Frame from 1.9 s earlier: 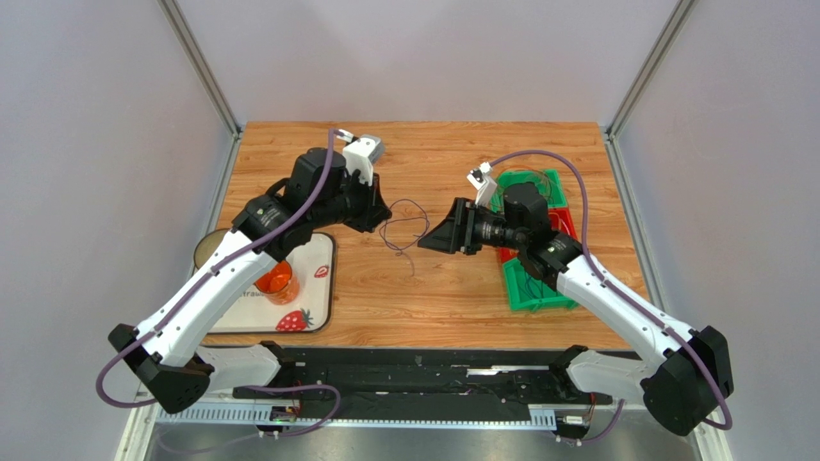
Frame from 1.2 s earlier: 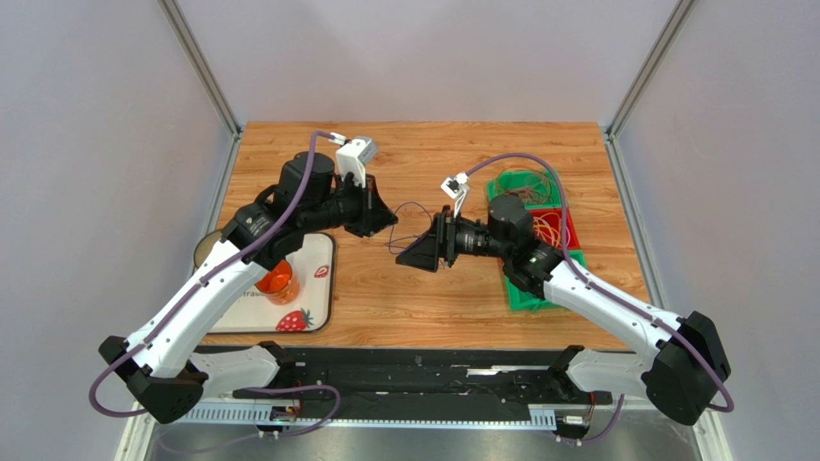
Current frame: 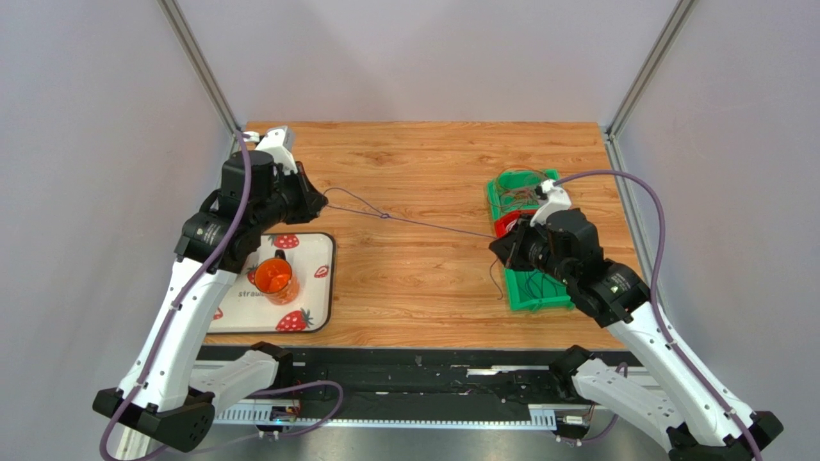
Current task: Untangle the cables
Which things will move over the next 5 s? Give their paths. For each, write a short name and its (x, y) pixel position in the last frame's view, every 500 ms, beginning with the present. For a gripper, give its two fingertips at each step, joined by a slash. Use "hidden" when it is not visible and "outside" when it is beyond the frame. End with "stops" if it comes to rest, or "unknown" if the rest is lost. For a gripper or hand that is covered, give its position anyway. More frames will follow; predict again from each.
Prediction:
thin dark purple cable: (405, 222) (480, 262) (502, 260) (556, 240) (585, 240) (569, 266) (550, 282) (543, 284) stops
robot's left gripper: (323, 198)/(323, 198) (300, 211)/(334, 205) (310, 229)/(342, 225) (310, 232)/(342, 229) stops
robot's right gripper: (493, 245)/(493, 245) (515, 237)/(515, 237) (537, 213)/(537, 213) (571, 221)/(571, 221) (594, 229)/(594, 229) (573, 244)/(573, 244) (558, 261)/(558, 261) (574, 269)/(574, 269) (576, 277)/(576, 277) (571, 268)/(585, 284) (534, 239)/(556, 253)

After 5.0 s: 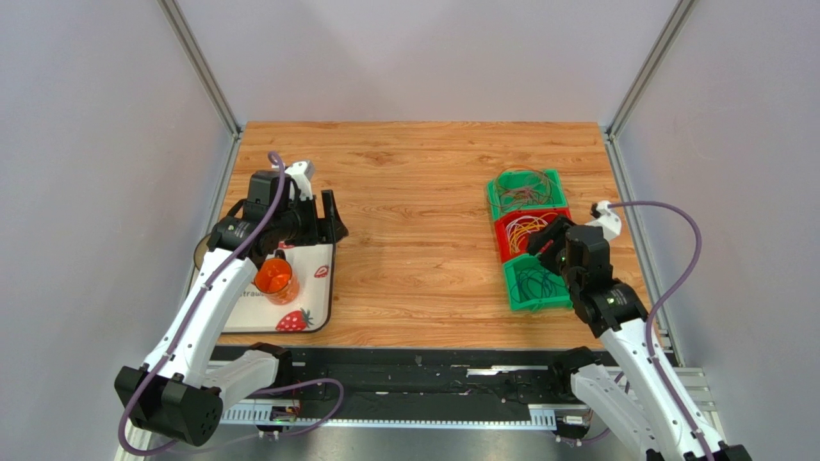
thin dark purple cable: (538, 283) (499, 278) (485, 289) (484, 289) (482, 289) (482, 289) (496, 289) (527, 285) (543, 283) stops
robot's right gripper: (529, 237)/(550, 250) (481, 236)/(505, 239) (464, 253)/(483, 253) (465, 275)/(482, 275) (483, 295)/(501, 300) (482, 299)/(495, 302) (492, 290)/(492, 290) (534, 269)/(534, 269) (557, 285)/(557, 285) (561, 284)/(572, 290) (559, 268)/(575, 278)

